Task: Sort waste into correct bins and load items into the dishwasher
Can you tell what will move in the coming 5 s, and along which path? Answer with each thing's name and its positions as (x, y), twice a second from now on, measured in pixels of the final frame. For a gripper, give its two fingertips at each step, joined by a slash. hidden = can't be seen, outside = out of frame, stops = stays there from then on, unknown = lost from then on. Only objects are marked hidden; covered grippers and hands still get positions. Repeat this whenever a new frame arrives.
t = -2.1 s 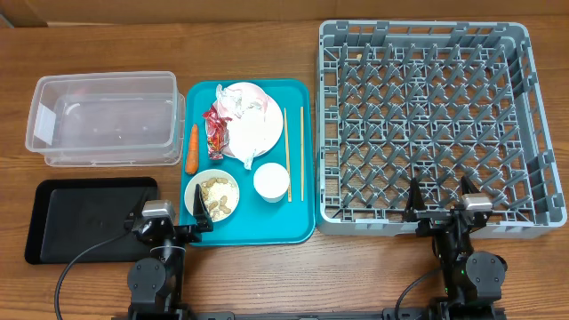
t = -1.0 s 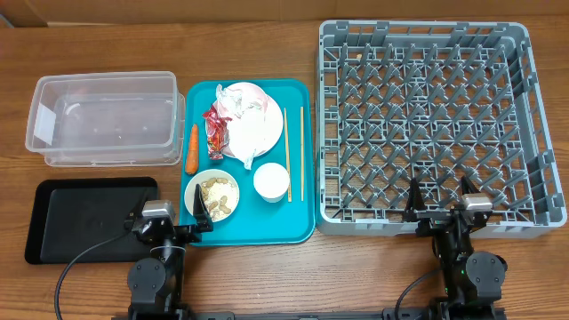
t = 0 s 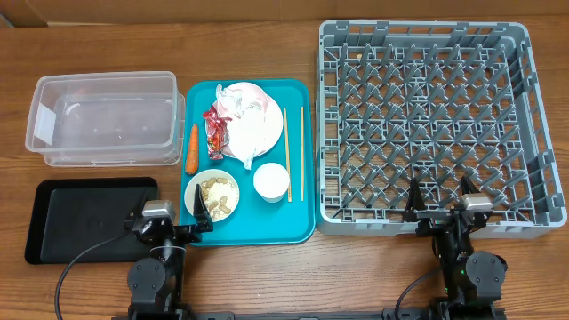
left gripper: (146, 188)/(197, 185) (147, 178)/(205, 185) (159, 164)/(212, 164) (172, 149)/(218, 142) (185, 135)/(224, 121) (200, 142)/(235, 135) (205, 146)/(236, 143) (207, 146)/(229, 144) (210, 142)/(224, 141) (212, 136)/(222, 136) (212, 136)/(222, 136)

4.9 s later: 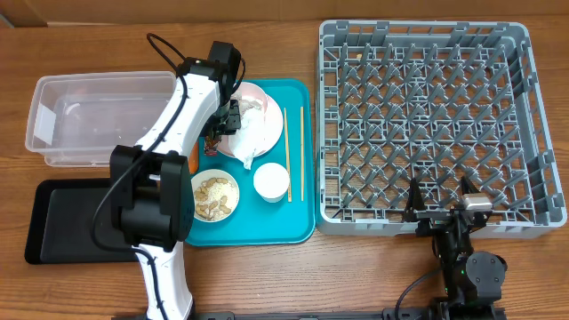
red snack wrapper: (213, 132) (211, 132) (206, 121) (174, 104) (107, 103) (84, 126) (89, 130) (90, 130) (95, 126) stops
left gripper: (212, 136)/(222, 136) (211, 137)/(221, 137) (207, 124)/(218, 124) (175, 104)/(185, 102) (105, 98)/(113, 93) (77, 124)/(84, 118) (80, 126)/(87, 121) (76, 128)/(95, 112) (107, 126)/(135, 107) (183, 124)/(220, 113) (215, 132)/(259, 126)

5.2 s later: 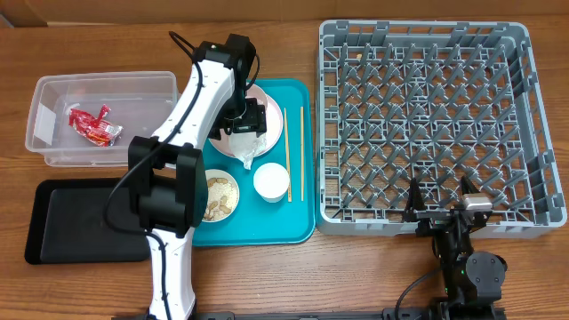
white napkin: (247, 136) (247, 137) (249, 137) (229, 115) (166, 103) (137, 115) (134, 121) (130, 118) stops
left gripper: (217, 138)/(261, 133) (226, 135)/(254, 132) (236, 130)/(247, 129) (217, 108)/(226, 104) (152, 97)/(160, 92) (121, 109)/(129, 102) (112, 120)/(130, 104) (130, 116)/(166, 90) (195, 102)/(231, 87) (228, 110)/(256, 103) (232, 112)/(253, 107)

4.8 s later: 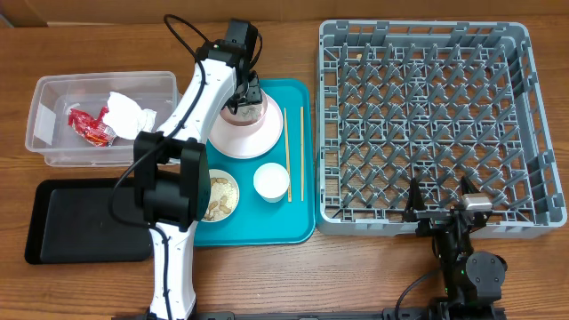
crumpled white paper: (241, 105) (242, 105) (243, 106) (242, 107) (240, 95) (206, 84) (144, 102) (149, 120) (154, 127) stops
left gripper: (231, 112)/(254, 107) (234, 113)/(251, 108) (236, 114)/(248, 110) (235, 114)/(246, 111) (230, 99)/(242, 96) (196, 84)/(207, 80) (131, 100)/(140, 93) (138, 116)/(147, 109) (139, 129)/(161, 112) (128, 120)/(165, 94) (162, 131)/(205, 107)

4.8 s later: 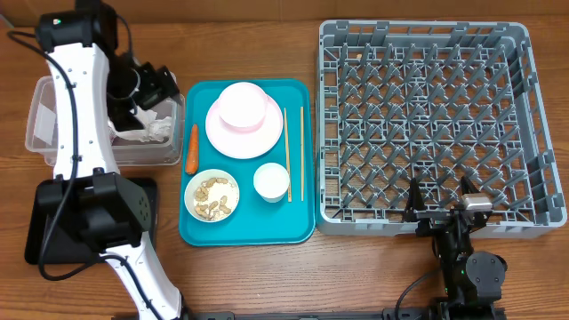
left gripper: (132, 128)/(176, 94) (206, 136)/(249, 127) (228, 141)/(269, 138) (218, 146)/(258, 142) (196, 150)/(236, 146) (181, 149)/(220, 144) (183, 155)/(217, 151) (184, 164)/(213, 159) (185, 166)/(211, 161) (190, 165)/(209, 161) (193, 164)/(209, 162)

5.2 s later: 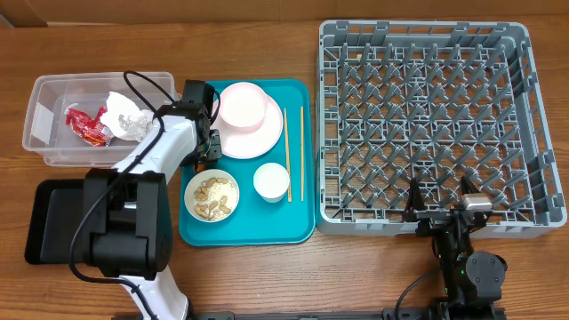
orange carrot: (199, 149) (199, 151) (194, 131) (170, 121) (87, 153) (90, 193) (107, 201) (108, 199) (109, 193) (107, 195) (102, 195)
left gripper: (193, 164)/(209, 163) (195, 167)/(210, 164) (190, 145)/(205, 142) (167, 134)/(182, 128) (92, 167)/(102, 153) (94, 204)/(102, 190) (103, 212)/(110, 196) (108, 210)/(125, 167) (103, 185)/(128, 140) (179, 154)/(199, 132) (233, 175)/(246, 167)

